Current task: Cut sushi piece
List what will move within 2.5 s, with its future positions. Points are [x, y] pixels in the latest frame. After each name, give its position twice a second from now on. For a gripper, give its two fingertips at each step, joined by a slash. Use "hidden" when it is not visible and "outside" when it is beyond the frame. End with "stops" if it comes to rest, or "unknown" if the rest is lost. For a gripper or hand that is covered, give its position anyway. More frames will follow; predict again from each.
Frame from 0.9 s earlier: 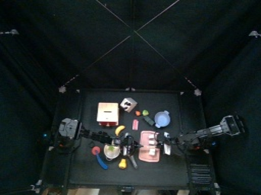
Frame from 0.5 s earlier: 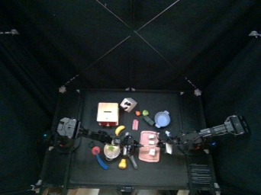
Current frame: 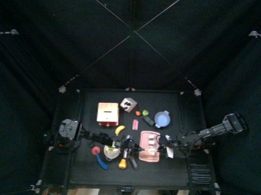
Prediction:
right gripper: [157, 150]/[157, 151] [156, 150]/[156, 152] [156, 150]/[156, 152] [156, 150]/[156, 151] [155, 149]/[155, 151] [154, 145]/[155, 152]

